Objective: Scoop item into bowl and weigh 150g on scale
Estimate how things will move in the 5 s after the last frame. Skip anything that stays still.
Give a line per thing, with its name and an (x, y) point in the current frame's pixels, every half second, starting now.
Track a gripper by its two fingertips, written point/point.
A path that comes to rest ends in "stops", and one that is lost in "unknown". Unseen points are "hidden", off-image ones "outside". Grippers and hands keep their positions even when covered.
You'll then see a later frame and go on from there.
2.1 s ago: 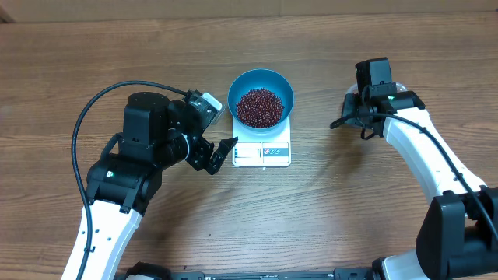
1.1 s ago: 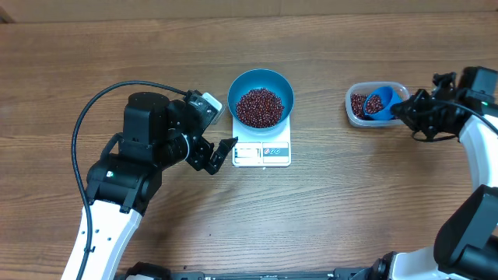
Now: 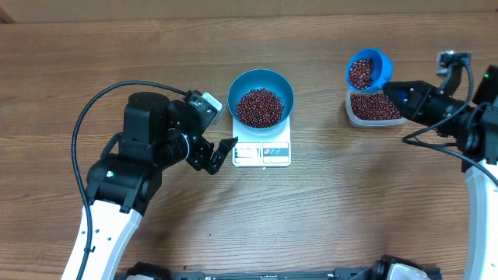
blue scoop: (375, 74) (341, 70) (322, 69) (311, 69) (286, 79) (286, 79) (281, 80) (276, 82) stops
robot's right gripper: (385, 87)/(385, 87) (348, 83)/(348, 83) (329, 82)/(329, 82) (317, 80)/(317, 80) (293, 88)/(293, 88) (290, 90)/(290, 90) (285, 91)/(285, 91) stops

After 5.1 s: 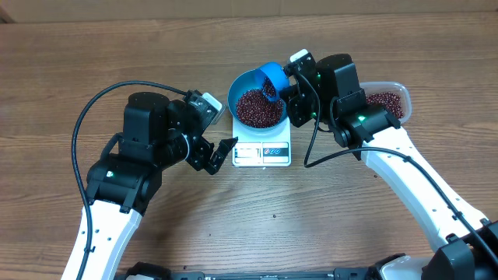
blue scoop: (277, 83) (277, 83) (277, 83) (278, 84) (278, 86) (278, 86) (276, 80) (289, 63) (375, 58) (402, 68) (407, 72)
robot's right gripper: (284, 93)/(284, 93) (284, 93)/(284, 93) (284, 93)/(284, 93) (284, 94)/(284, 94) (284, 95)/(284, 95) (284, 95)/(284, 95) (283, 91)/(283, 91) (293, 64)/(293, 64) (386, 62)/(386, 62) (408, 82)/(408, 82) (410, 87)/(410, 87)

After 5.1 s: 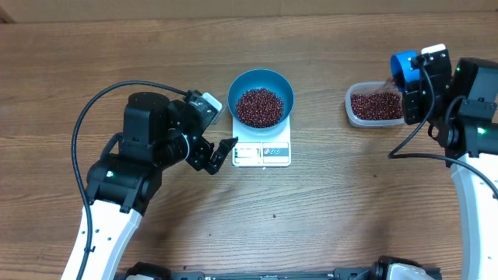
blue scoop: (409, 73) (366, 62) (319, 59) (275, 78) (269, 90) (264, 101) (260, 100) (258, 93) (261, 90) (291, 73) (341, 60)
robot's right gripper: (410, 87)/(411, 87) (410, 86)/(410, 86) (327, 73)/(327, 73) (275, 90)/(275, 90) (275, 100)/(275, 100) (272, 110)/(272, 110) (262, 106)/(262, 106) (261, 102)/(261, 102) (261, 102)/(261, 102) (289, 78)/(289, 78) (361, 66)/(361, 66)

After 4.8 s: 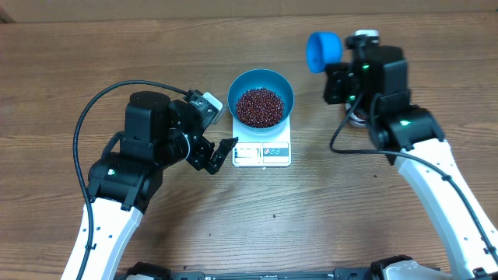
blue scoop: (328, 56) (359, 65) (389, 75) (397, 96) (370, 111) stops
robot's right gripper: (332, 68)/(332, 68) (393, 79)/(393, 79) (401, 91)/(401, 91) (397, 105)/(397, 105) (374, 95)/(380, 113) (371, 105)/(390, 138) (386, 103)/(420, 129) (374, 120)/(418, 125) stops

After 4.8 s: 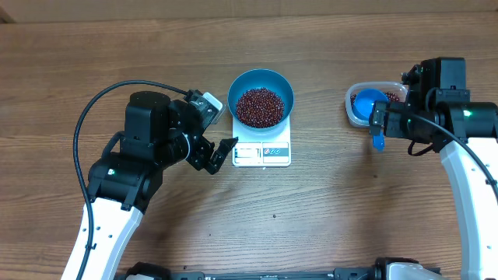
robot's left gripper: (203, 113)/(236, 141) (204, 114)/(236, 140) (231, 106)/(257, 125) (240, 109)/(267, 130) (237, 104)/(266, 123) (222, 125)/(256, 139) (228, 144)/(266, 154) (225, 152)/(263, 157) (225, 154)/(263, 158) (226, 141)/(263, 143) (233, 158)/(270, 162)

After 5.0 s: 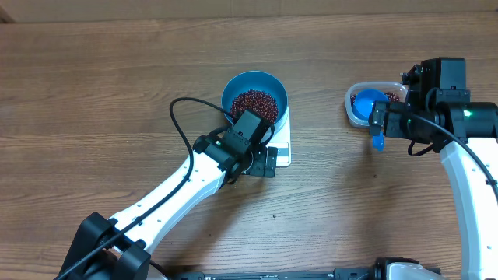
robot's left gripper: (233, 158)/(270, 162) (232, 157)/(269, 166) (182, 152)/(220, 160) (150, 154)/(190, 159) (132, 157)/(175, 160) (134, 162)/(176, 164) stops
robot's right gripper: (372, 120)/(416, 125) (372, 120)/(416, 125) (372, 120)/(416, 125) (372, 120)/(416, 124) (372, 120)/(416, 124) (372, 120)/(416, 124) (372, 120)/(416, 124) (372, 120)/(416, 124) (372, 117)/(416, 121) (363, 92)/(406, 87) (350, 150)/(389, 144)

